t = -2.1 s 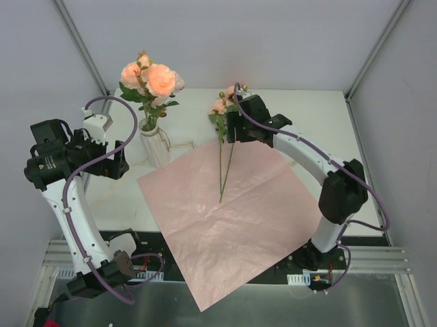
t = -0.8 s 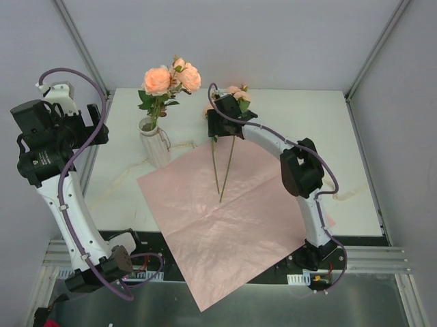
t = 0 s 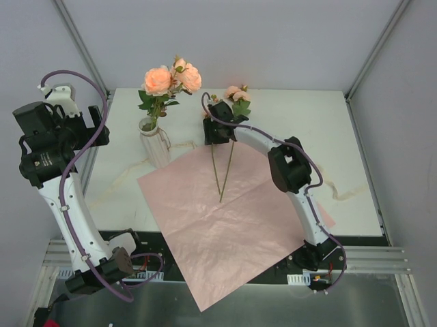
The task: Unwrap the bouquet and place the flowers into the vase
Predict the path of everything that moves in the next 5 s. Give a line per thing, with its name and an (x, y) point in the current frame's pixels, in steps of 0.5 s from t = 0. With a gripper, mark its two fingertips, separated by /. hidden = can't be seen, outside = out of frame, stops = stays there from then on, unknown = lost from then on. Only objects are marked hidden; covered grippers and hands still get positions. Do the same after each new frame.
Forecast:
peach rose stem with orange bud: (165, 87) (165, 87) (165, 87) (164, 87) (144, 81) (137, 78) (138, 76) (136, 77) (129, 72) (120, 66) (112, 60)
peach rose stem with green bud: (212, 128) (211, 127) (223, 119) (231, 83) (180, 55) (160, 39) (160, 37) (152, 50) (150, 63) (151, 76) (151, 88)
robot's right gripper: (206, 144)/(216, 142) (211, 143)/(213, 143) (224, 135)/(224, 135) (216, 129)/(216, 128) (165, 93)/(166, 93) (150, 71)/(150, 71) (149, 64)/(149, 64) (144, 86)/(144, 86) (147, 111)/(148, 111) (148, 137)/(159, 126) (166, 134)/(180, 119)

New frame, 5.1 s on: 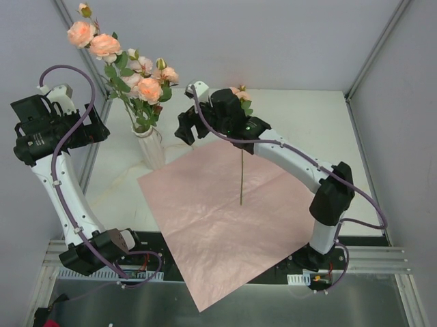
peach rose stem with two blooms: (240, 122) (240, 122) (240, 122) (240, 122) (241, 109) (241, 44) (185, 29) (148, 29) (133, 37) (122, 50) (138, 82)
robot's left gripper: (80, 137)/(108, 131) (83, 138)/(110, 132) (87, 135)/(115, 132) (91, 134)/(117, 131) (89, 136)/(115, 132) (86, 136)/(112, 129) (87, 132)/(112, 124) stops
robot's right gripper: (176, 133)/(191, 119) (231, 132)/(251, 128) (240, 144)/(251, 141) (239, 138)/(245, 137) (244, 137)/(244, 137) (246, 73)/(247, 73) (173, 61)/(173, 61) (141, 60)/(141, 60) (133, 72)/(133, 71) (132, 90)/(133, 88) (141, 123)/(147, 116)

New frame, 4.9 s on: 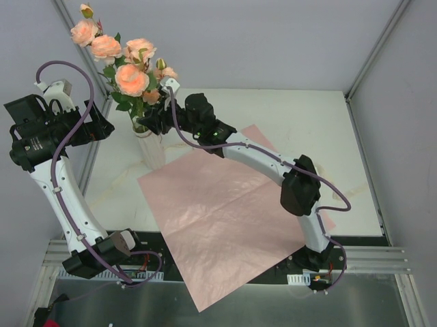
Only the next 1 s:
peach rose stem with two blooms: (136, 80) (151, 91) (151, 93)
robot's left gripper: (85, 131)/(112, 125) (86, 133)/(113, 127) (109, 159)/(133, 159)
robot's right gripper: (139, 120)/(144, 114) (170, 148)/(185, 130) (226, 165)/(248, 153)

